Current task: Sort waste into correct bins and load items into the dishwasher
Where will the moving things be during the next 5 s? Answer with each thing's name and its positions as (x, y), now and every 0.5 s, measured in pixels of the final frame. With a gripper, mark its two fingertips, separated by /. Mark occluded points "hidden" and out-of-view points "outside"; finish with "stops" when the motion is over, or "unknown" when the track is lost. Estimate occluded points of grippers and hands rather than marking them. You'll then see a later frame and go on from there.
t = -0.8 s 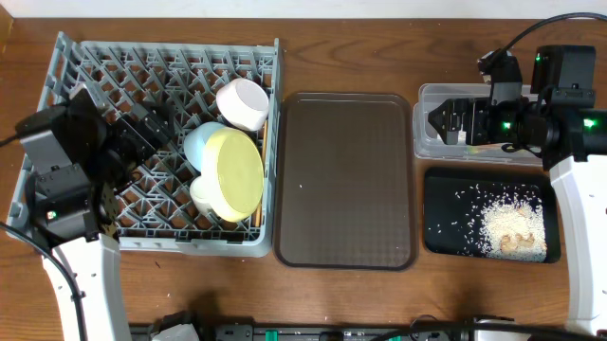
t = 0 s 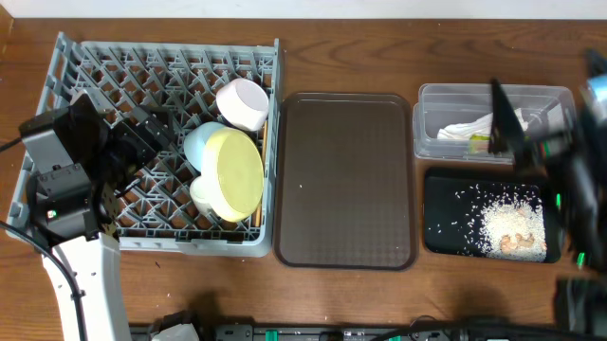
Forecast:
robot's left gripper: (143, 134)/(172, 109) (143, 134)/(172, 109) (142, 134)/(172, 109) (142, 134)/(172, 109) (143, 134)/(172, 109) (172, 167)/(214, 154) (140, 179)/(187, 177) (163, 178)/(206, 179) (179, 193)/(221, 192) stops
robot's right gripper: (493, 82)/(580, 58) (453, 180)/(515, 171) (438, 198)/(491, 190) stops

